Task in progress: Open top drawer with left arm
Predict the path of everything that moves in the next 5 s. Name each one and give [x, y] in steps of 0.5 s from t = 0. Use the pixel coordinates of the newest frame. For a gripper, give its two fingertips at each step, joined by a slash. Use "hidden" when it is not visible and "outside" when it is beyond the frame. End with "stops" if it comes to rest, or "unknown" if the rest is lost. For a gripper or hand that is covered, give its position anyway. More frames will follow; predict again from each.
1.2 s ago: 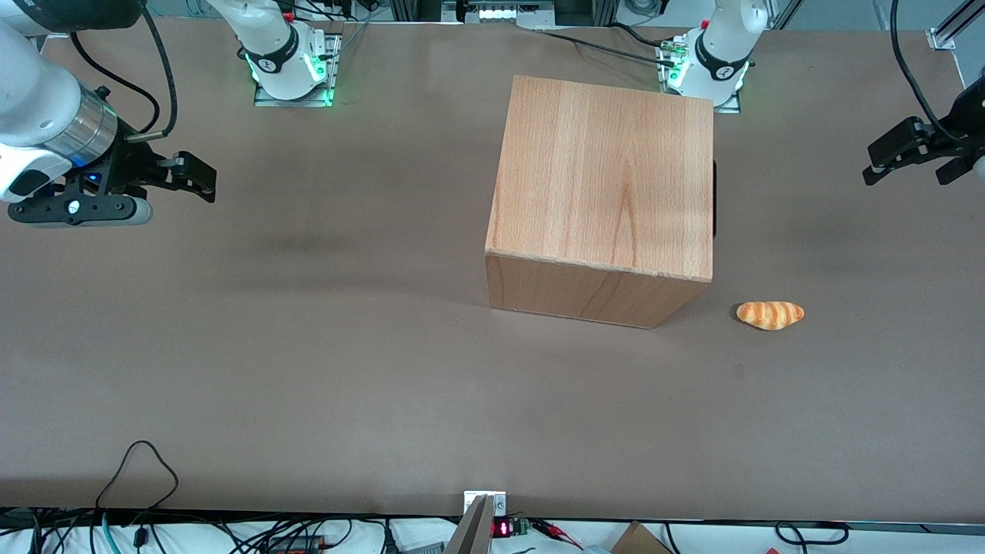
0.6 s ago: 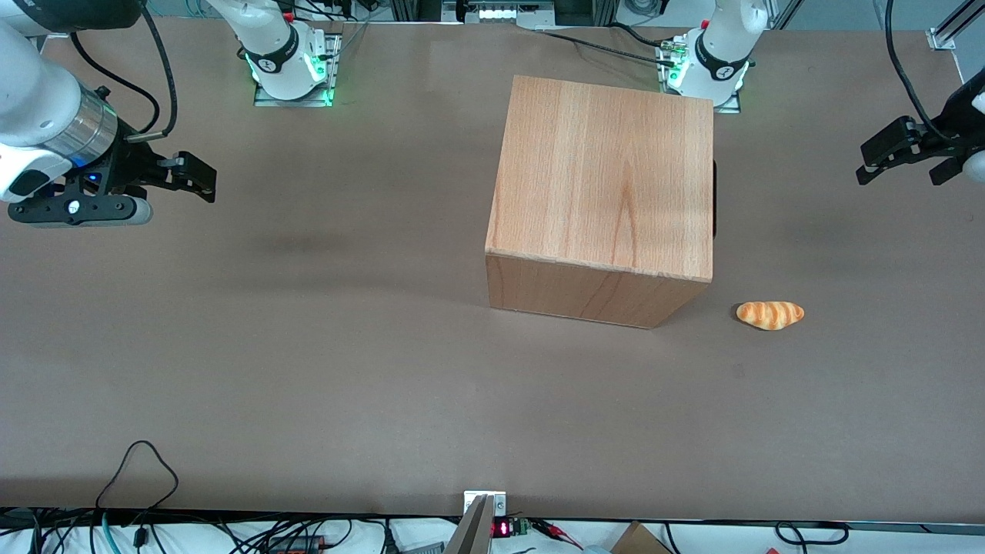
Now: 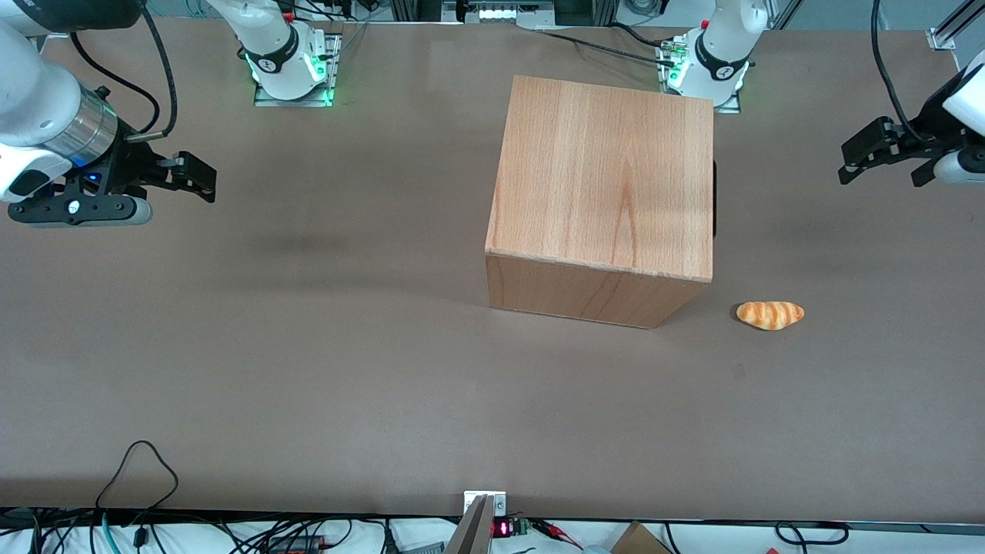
wooden top drawer with black handle: [622, 205] [622, 205] [622, 205] [622, 205] [622, 205] [622, 205] [622, 205] [625, 205] [629, 206] [632, 206] [666, 209]
right gripper: [845, 152]/[840, 180] [808, 162]/[804, 187] [771, 176]/[766, 199] [746, 189]/[741, 209] [732, 199]/[726, 217] [720, 204]/[715, 220] [716, 203]/[713, 218] [718, 204]/[715, 217] [722, 206]/[718, 218] [725, 208]/[722, 218] [760, 210]/[757, 220]

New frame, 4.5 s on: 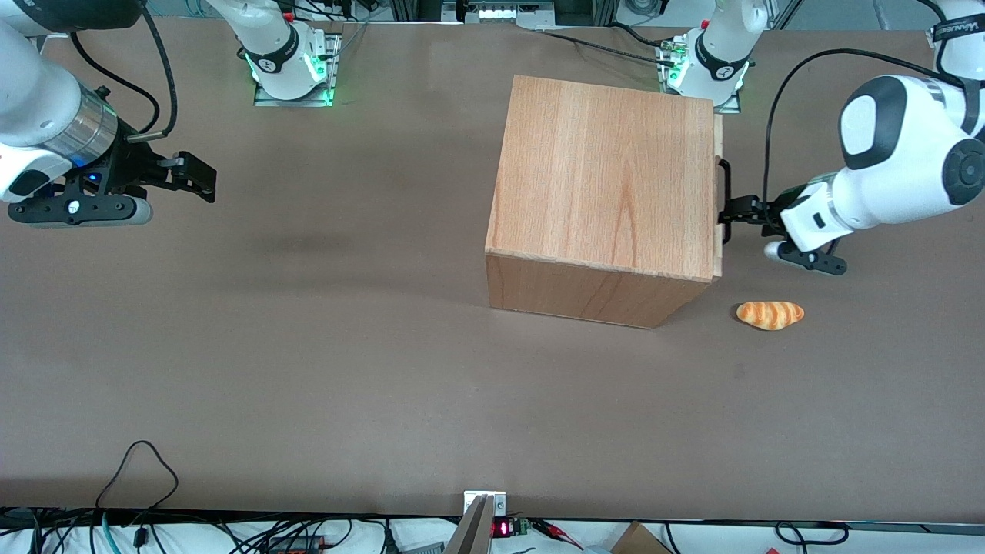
wooden top drawer with black handle: [633, 206] [668, 209] [703, 211] [730, 214] [745, 215] stops
right gripper: [725, 208]/[722, 218] [761, 210]/[758, 220] [798, 213]/[795, 222] [826, 215]/[823, 225] [847, 216]/[841, 228] [876, 209]/[865, 227] [916, 190]/[903, 212] [922, 172]/[908, 197] [917, 170]/[904, 197] [908, 158]/[898, 186] [897, 141]/[890, 170]

